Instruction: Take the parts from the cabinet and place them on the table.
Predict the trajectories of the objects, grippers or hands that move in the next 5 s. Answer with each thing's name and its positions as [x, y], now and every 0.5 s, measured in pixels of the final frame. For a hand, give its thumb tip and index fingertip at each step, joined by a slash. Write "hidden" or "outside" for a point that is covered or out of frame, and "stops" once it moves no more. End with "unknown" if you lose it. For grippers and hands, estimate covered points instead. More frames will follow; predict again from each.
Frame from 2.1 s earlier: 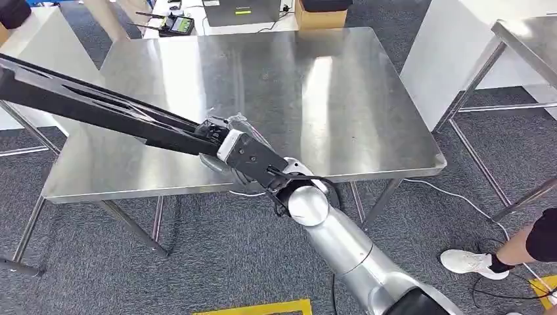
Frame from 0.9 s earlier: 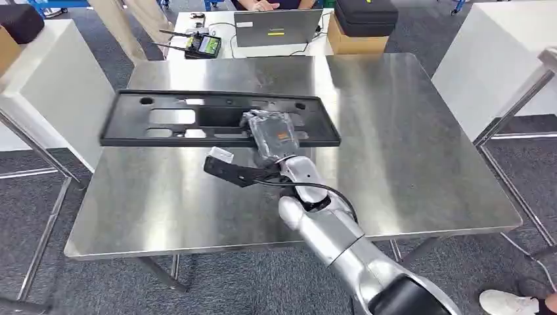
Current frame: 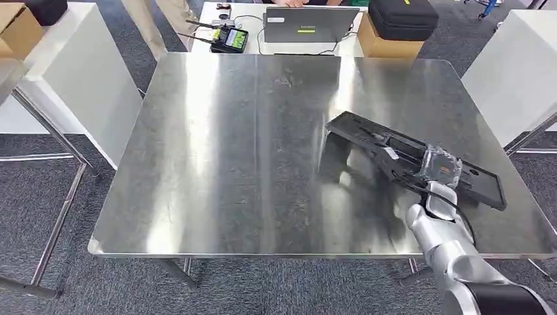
black plastic license plate holder: [416, 160] [416, 161] [416, 162] [416, 163] [407, 160] [398, 156] [389, 153] [395, 150] [381, 141] [381, 132] [375, 117]
right robot hand: [415, 162]/[428, 146] [404, 154]/[417, 135] [393, 147]/[407, 124] [381, 139]/[396, 112] [412, 174]/[404, 126] [443, 208]/[413, 140] [474, 243]/[421, 154] [462, 231]/[410, 149] [462, 227]/[410, 148] [465, 233]/[414, 153] [471, 238]/[420, 159]

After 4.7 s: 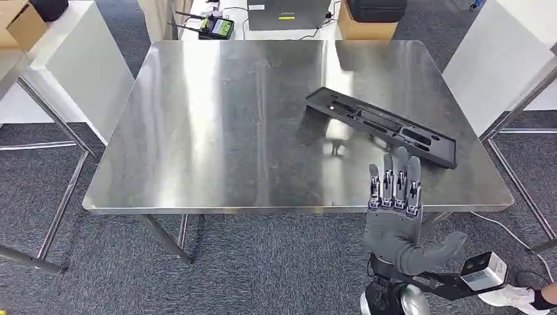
black plastic license plate holder: [381, 126] [372, 111] [371, 92] [370, 72] [369, 52] [361, 45] [355, 35] [351, 24] [347, 13] [333, 9] [316, 8]
right robot hand: [466, 236]/[415, 157] [474, 239]/[424, 160] [473, 236]/[424, 158] [471, 233]/[423, 157] [470, 230]/[423, 155] [403, 235]/[378, 192] [363, 238]/[351, 215] outside outside outside outside
human hand on the left: outside outside outside outside outside outside [509, 77]/[510, 71] [499, 64]/[500, 58] [489, 51]/[490, 45] [473, 43]/[474, 37] [456, 36]/[457, 31]

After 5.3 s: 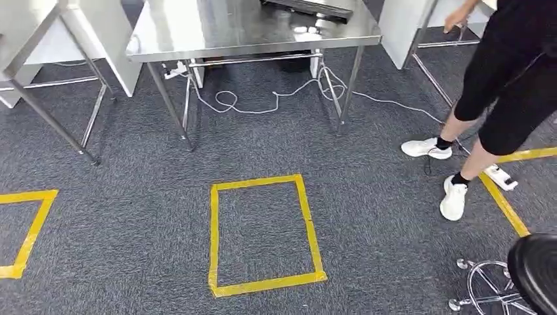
black plastic license plate holder: [306, 7] [244, 5] [188, 7] [128, 18] [63, 28] [14, 52] hidden hidden hidden hidden hidden
human hand on the left: [446, 32]/[446, 27] [379, 21]/[379, 15] [323, 13]/[322, 7] [269, 11]/[267, 6] [218, 10]/[215, 5] [151, 22]/[147, 17] [96, 29]/[90, 22] [13, 55]/[5, 51] [11, 68]/[4, 65] [9, 82]/[4, 78] outside
human hand on the right: outside [501, 67]/[496, 78] [435, 44]/[430, 55] [377, 31]/[373, 41] [324, 19]/[322, 28] [260, 20]/[259, 30] [211, 16]/[212, 26] [139, 29]/[143, 39] outside outside outside

